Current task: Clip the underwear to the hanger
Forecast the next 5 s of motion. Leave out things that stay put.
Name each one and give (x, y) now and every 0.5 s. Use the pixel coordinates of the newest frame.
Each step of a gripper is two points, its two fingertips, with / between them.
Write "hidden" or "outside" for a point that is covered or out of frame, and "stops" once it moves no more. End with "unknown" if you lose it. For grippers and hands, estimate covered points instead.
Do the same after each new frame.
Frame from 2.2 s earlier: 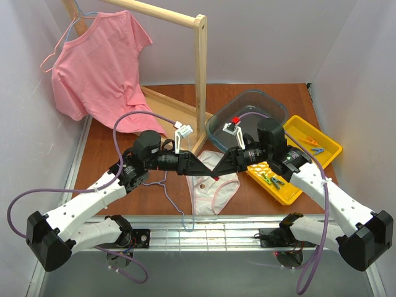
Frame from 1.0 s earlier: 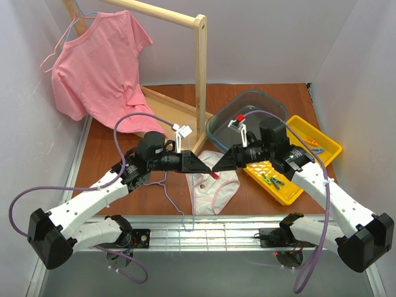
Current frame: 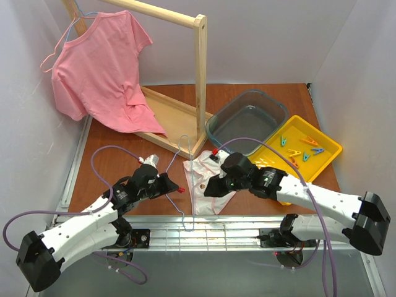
red clothespin: (179, 190) (187, 196) (187, 199) (187, 205) (187, 207) (189, 208) (192, 208) (194, 208) (195, 209) (196, 210) (197, 211)
robot's left gripper: (179, 186)/(179, 186) (187, 192)/(188, 192) (188, 195)/(188, 195) (188, 201)/(188, 201) (188, 204)/(188, 204) (190, 205)/(190, 205) (192, 204)/(192, 204) (194, 205)/(194, 205) (196, 202)/(196, 202) (197, 203)/(197, 203) (198, 207)/(198, 207)
robot's right gripper: (203, 193)/(207, 191) (206, 199)/(206, 199) (202, 201)/(202, 201) (199, 209)/(199, 209) (199, 210)/(199, 210) (199, 210)/(199, 210) (198, 210)/(198, 210) (198, 211)/(198, 211) (198, 211)/(198, 211) (199, 213)/(199, 213) (199, 206)/(202, 204)

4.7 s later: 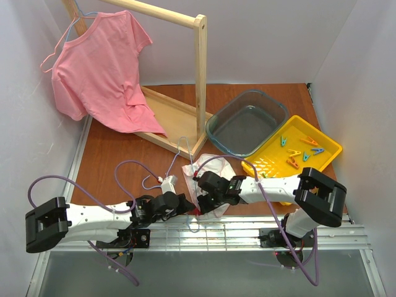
red clothespin: (196, 210) (199, 211) (201, 212) (199, 214) (202, 213) stops
robot's left gripper: (197, 206)/(197, 206) (198, 207)/(198, 207) (203, 208)/(203, 208) (200, 211)/(200, 211) (204, 209)/(204, 209) (204, 210)/(204, 210) (204, 209)/(204, 209) (198, 208)/(198, 208) (172, 197)/(180, 192) (180, 172)/(197, 169) (189, 157)/(204, 157)
robot's right gripper: (200, 212)/(201, 211) (199, 201)/(202, 200) (199, 199)/(203, 198) (204, 200)/(206, 199) (206, 202)/(208, 201) (211, 207)/(211, 207) (209, 214)/(209, 214) (208, 207)/(208, 207) (229, 154)/(234, 154) (270, 142)/(288, 146) (278, 146)/(290, 149)

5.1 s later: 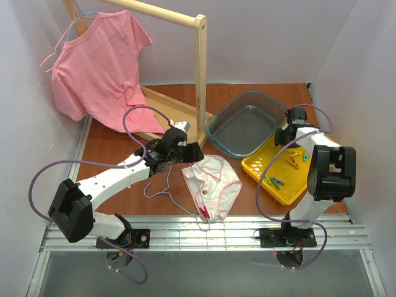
teal clothespin: hidden hidden hidden hidden (250, 138) (216, 162) (206, 174) (206, 175) (207, 175) (206, 175) (202, 175)
robot's left gripper: (188, 157)/(203, 155) (187, 160)/(202, 158) (185, 160)/(199, 157) (185, 158)/(198, 154) (192, 154)/(205, 153) (203, 165)/(210, 168) (205, 168)/(211, 170) (208, 170)/(210, 171) (208, 172)/(209, 173) (208, 173)/(209, 173) (211, 173)/(211, 173)
robot's right gripper: (278, 143)/(287, 145) (280, 140)/(285, 141) (284, 142)/(285, 142) (291, 139)/(291, 139) (250, 139)/(250, 139) (212, 171)/(212, 171) (203, 175)/(203, 175) (203, 178)/(203, 178) (204, 178)/(204, 178) (206, 178)/(206, 178) (208, 179)/(208, 178)

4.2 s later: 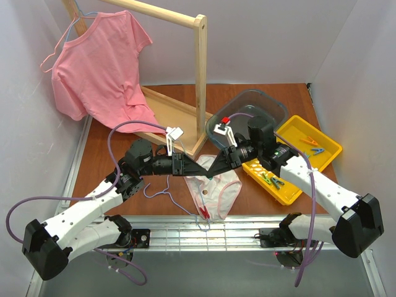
teal clothespin: (208, 175) (204, 175) (201, 175) (197, 174) (187, 177) (184, 176) (192, 177) (194, 179) (196, 180) (197, 180) (199, 181)
robot's left gripper: (207, 173)/(209, 173) (210, 173)/(211, 173) (210, 174)/(211, 174) (200, 171)/(200, 171) (178, 175)/(179, 175) (184, 173)/(184, 173) (192, 172)/(192, 172) (196, 175)/(196, 175) (196, 176)/(197, 176) (193, 176)/(193, 175) (199, 177)/(199, 177)
robot's right gripper: (206, 177)/(206, 177) (207, 178)/(207, 178) (210, 176)/(209, 174) (215, 160)/(220, 156) (206, 168)/(213, 165) (213, 175)/(213, 175) (207, 178)/(207, 178) (202, 180)/(202, 180) (200, 182)/(200, 182) (202, 178)/(202, 178) (203, 176)/(203, 176)

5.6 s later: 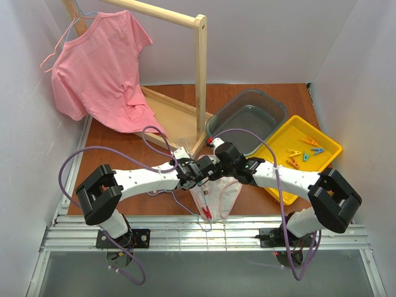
robot's left gripper: (200, 177)/(201, 177) (202, 178)/(202, 177) (202, 178)/(202, 178) (202, 178)/(202, 177) (201, 178)/(203, 177) (188, 181)/(208, 172) (148, 189)/(164, 174) (134, 196)/(149, 178) (133, 197)/(148, 179) (133, 194)/(149, 176) (133, 191)/(148, 173)
robot's right gripper: (205, 173)/(205, 173) (208, 173)/(208, 173) (208, 171)/(208, 171) (208, 171)/(208, 171) (208, 172)/(208, 172) (207, 168)/(207, 168) (193, 155)/(196, 153) (176, 195)/(180, 191) (170, 199)/(174, 195) stops

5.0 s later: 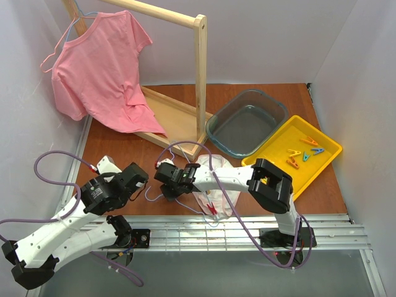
red clothespin: (212, 209) (203, 202) (197, 191) (196, 185) (193, 184) (190, 181) (186, 176) (185, 177) (181, 181) (178, 165) (184, 128)
teal clothespin: hidden hidden (189, 173) (188, 170) (187, 171) (184, 167) (181, 162) (182, 162) (179, 165) (176, 149) (181, 110)
light blue wire hanger: (184, 184) (178, 176) (176, 167) (176, 161) (176, 159) (175, 154) (174, 148) (174, 149) (173, 147) (174, 130) (179, 89)
white underwear with pink trim: (215, 186) (212, 184) (210, 181) (208, 179) (207, 179) (205, 179) (203, 179) (203, 179) (197, 182) (188, 174) (191, 142)
robot's left gripper: (132, 189)/(147, 171) (134, 184)/(149, 170) (153, 177)/(167, 170) (168, 173)/(182, 169) (172, 170)/(183, 167) (179, 167)/(185, 165) (185, 174)/(189, 173) (186, 174)/(186, 174) (180, 177)/(180, 177) (176, 163)/(176, 163) (185, 125)/(185, 125)
robot's right gripper: (171, 195)/(171, 195) (166, 181)/(166, 181) (166, 165)/(166, 165) (166, 154)/(166, 154) (168, 153)/(168, 153) (172, 150)/(172, 150) (166, 139)/(166, 139) (166, 140)/(166, 140) (165, 137)/(169, 137) (180, 119)/(194, 118) (214, 120)/(228, 121)

